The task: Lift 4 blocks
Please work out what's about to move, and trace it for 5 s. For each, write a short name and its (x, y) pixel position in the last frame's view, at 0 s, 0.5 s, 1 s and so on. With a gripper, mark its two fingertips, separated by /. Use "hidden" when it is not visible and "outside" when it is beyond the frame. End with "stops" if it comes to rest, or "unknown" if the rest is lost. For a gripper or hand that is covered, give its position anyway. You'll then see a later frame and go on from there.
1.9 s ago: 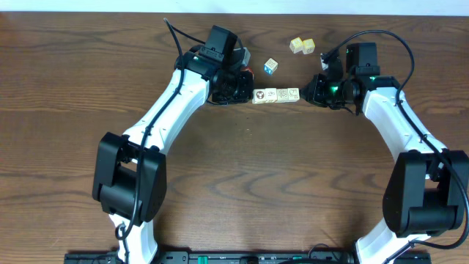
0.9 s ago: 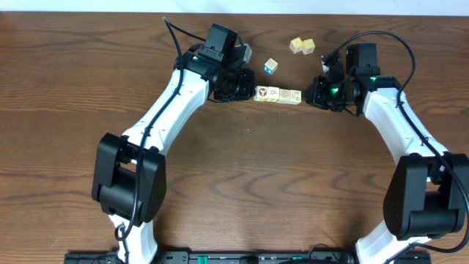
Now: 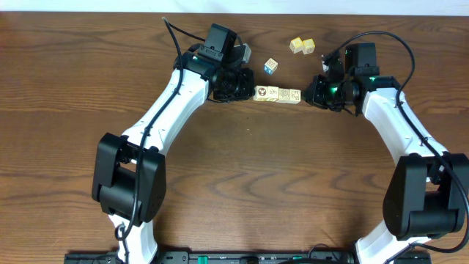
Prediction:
robot's right gripper: (299, 95)/(299, 95) (299, 92)/(299, 92) (300, 88)/(300, 88) (299, 87)/(299, 87) (302, 89)/(302, 89) (303, 89)/(303, 89) stops

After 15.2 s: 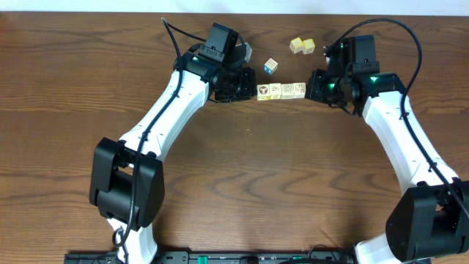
yellow-sided block with ball picture: (263, 92) (262, 93) (261, 93) (259, 92) (258, 95) (258, 97) (257, 99) (256, 99) (256, 100) (256, 105) (256, 110)
yellow-sided wooden block: (276, 91) (274, 93) (272, 96) (271, 95) (270, 97) (269, 97) (268, 98) (267, 99) (267, 101) (267, 105) (266, 109)
pale wooden picture block: (287, 91) (285, 95) (283, 98) (282, 98) (281, 98) (280, 98) (280, 98) (279, 99) (278, 103) (278, 105) (277, 109)
pale wooden picture block: (300, 90) (297, 95) (294, 100) (292, 100) (292, 99) (292, 98) (291, 98) (290, 99) (289, 104) (289, 105) (288, 109)
robot's left gripper: (256, 92)/(257, 92) (256, 92)/(257, 92) (255, 92)/(256, 91) (253, 90)/(254, 90) (252, 94)/(253, 94) (252, 94)/(253, 93) (251, 97)/(252, 97) (250, 98)/(251, 98) (251, 97)/(252, 97) (250, 108)/(251, 108) (251, 110)/(251, 110)
robot's right gripper: (305, 88)/(305, 88) (304, 91)/(304, 91) (299, 96)/(299, 96) (297, 96)/(297, 96) (298, 95)/(298, 95) (297, 92)/(297, 92) (296, 93)/(296, 93) (294, 97)/(294, 97) (293, 101)/(293, 101) stops

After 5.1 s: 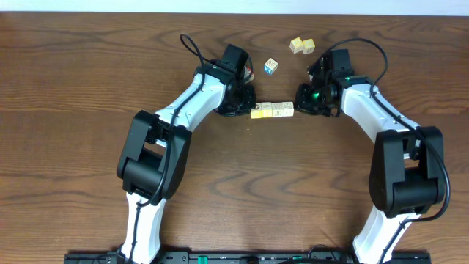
yellow-sided block with ball picture: (256, 111) (257, 112) (258, 113) (259, 115) (259, 117) (256, 117) (249, 117) stops
yellow-sided wooden block: (266, 110) (267, 111) (268, 112) (269, 114) (270, 115) (267, 116) (259, 117) stops
pale wooden picture block: (277, 110) (278, 111) (278, 113) (279, 114) (281, 115) (278, 117) (270, 118) stops
pale wooden picture block: (288, 109) (289, 111) (289, 112) (290, 113) (291, 114) (288, 115) (281, 117) stops
robot's left gripper: (250, 110)/(251, 110) (251, 111)/(252, 111) (252, 115)/(253, 114) (252, 115)/(253, 115) (253, 120)/(254, 120) (249, 120)/(250, 120) (242, 119)/(243, 119) (237, 114)/(238, 114) (226, 101)/(230, 101) (155, 75)/(182, 68) (132, 75)/(158, 66)
robot's right gripper: (292, 105)/(292, 105) (294, 107)/(294, 107) (294, 108)/(294, 108) (294, 108)/(294, 108) (296, 110)/(296, 110) (293, 112)/(293, 112) (286, 115)/(286, 115) (286, 116)/(286, 116) (298, 127)/(300, 127) (311, 107)/(345, 116) (335, 111)/(377, 120)

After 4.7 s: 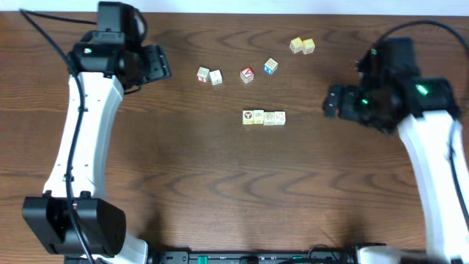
robot's left gripper: (137, 75)/(163, 66) (132, 75)/(158, 66) (132, 75)/(158, 66) (132, 75)/(158, 66) (132, 75)/(158, 66) (132, 75)/(158, 66) (132, 75)/(158, 66) (132, 75)/(158, 66) (132, 75)/(158, 66) (132, 76)/(158, 67) (131, 96)/(159, 91)
robot's right gripper: (325, 106)/(363, 114) (336, 110)/(376, 122) (336, 112)/(375, 125) (340, 111)/(379, 124) (340, 128)/(380, 129) (344, 145)/(385, 144) (339, 147)/(379, 145) (337, 150)/(376, 149) stops

